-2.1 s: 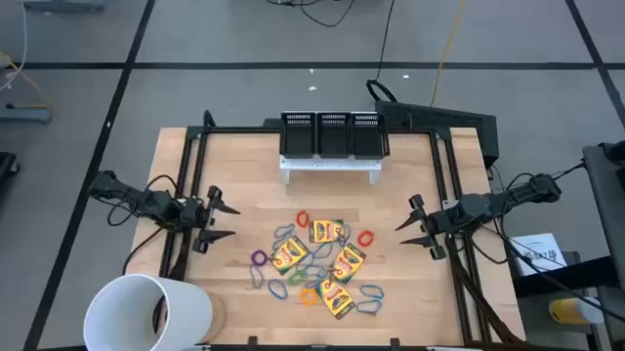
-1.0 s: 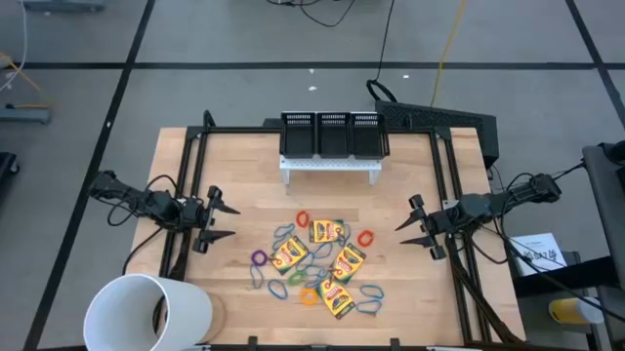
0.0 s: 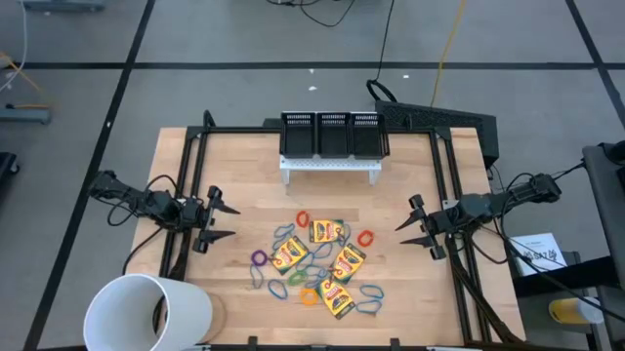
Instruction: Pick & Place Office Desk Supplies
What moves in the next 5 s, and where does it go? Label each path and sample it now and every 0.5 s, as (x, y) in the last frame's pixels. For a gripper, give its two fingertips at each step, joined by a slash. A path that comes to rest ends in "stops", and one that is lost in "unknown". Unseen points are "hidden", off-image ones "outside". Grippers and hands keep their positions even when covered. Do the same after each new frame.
robot's right gripper: (398, 244)/(394, 233) (398, 244)/(394, 233) (398, 244)/(394, 233) (409, 235)/(402, 225) (417, 238)/(407, 227) (376, 283)/(366, 260) (372, 291)/(366, 272) (383, 301)/(377, 283) (383, 306)/(376, 292) (381, 298)/(377, 286) (380, 297)/(377, 289)

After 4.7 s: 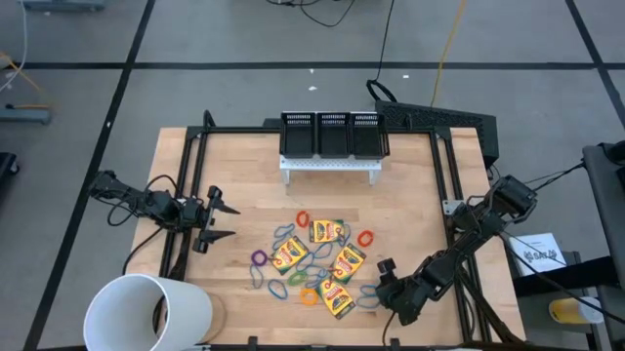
blue rubber band: (372, 291) (373, 290) (373, 290) (375, 290) (376, 282) (367, 239) (348, 191) (358, 147) (370, 128) (375, 133) (372, 144)
robot's right gripper: (380, 299)/(376, 288) (379, 298)/(377, 289) (384, 297)/(382, 290) (384, 294)/(383, 293) (377, 281)/(377, 280) (364, 236)/(364, 236) (350, 189)/(351, 189) (363, 146)/(364, 145) (374, 126)/(374, 126) (377, 129)/(378, 128) (370, 132)/(379, 125)

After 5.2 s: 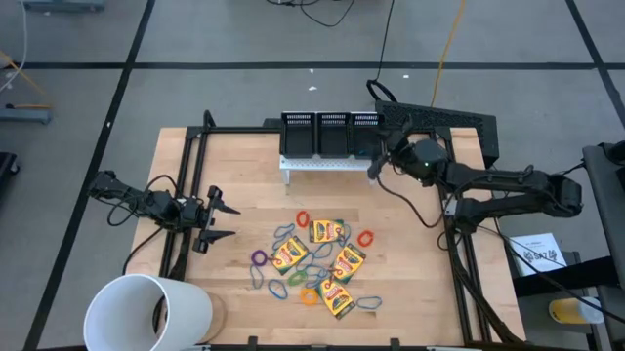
blue rubber band: (368, 302) (368, 302) (368, 302) (368, 302) (368, 302) (369, 302) (369, 301) (368, 293) (365, 279) (361, 259) (353, 218)
robot's right gripper: (360, 142)/(368, 132) (351, 209)/(350, 193) (367, 275)/(360, 259) (367, 297)/(363, 282) (371, 301)/(368, 287) (378, 304)/(376, 291) (381, 294)/(380, 289) (383, 286)/(383, 286) (375, 272)/(375, 272) (368, 255)/(368, 255) (360, 208)/(360, 208)

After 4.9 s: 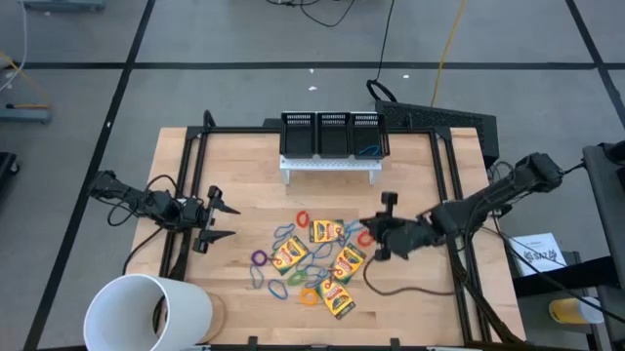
blue rubber band: (353, 226) (353, 185) (364, 150) (370, 128) (370, 129) (371, 136) stops
robot's right gripper: (361, 218)/(361, 218) (360, 176)/(360, 176) (366, 141)/(366, 141) (376, 123)/(376, 123) (377, 123)/(378, 121) (375, 128)/(382, 121) (366, 138)/(373, 129) (350, 175)/(352, 164) (341, 214)/(341, 203) (341, 226)/(341, 216) (347, 228)/(347, 219)

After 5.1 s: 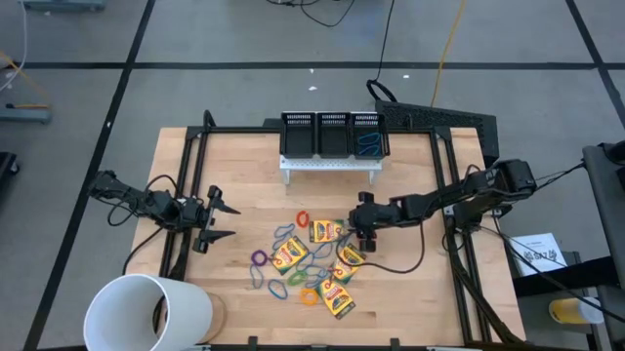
blue rubber band: (344, 235) (344, 235) (344, 235) (344, 235) (343, 233) (344, 230) (347, 223) (348, 203) (351, 169) (362, 141) (367, 139)
robot's right gripper: (348, 229)/(348, 220) (345, 231)/(345, 222) (345, 231)/(345, 222) (345, 228)/(345, 224) (344, 225)/(344, 225) (342, 220)/(342, 220) (346, 213)/(346, 213) (347, 191)/(347, 191) (352, 157)/(352, 157) (365, 132)/(365, 132) (372, 127)/(372, 127)

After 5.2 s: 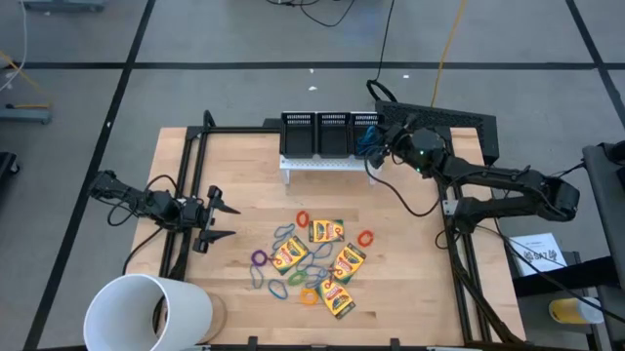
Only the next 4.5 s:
robot's right gripper: (370, 129)/(374, 126) (368, 135)/(377, 127) (372, 135)/(380, 127) (373, 137)/(380, 130) (372, 136)/(380, 128) (349, 172)/(351, 162) (350, 216)/(348, 204) (361, 237)/(358, 226) (367, 238)/(366, 228) (366, 237)/(365, 227)

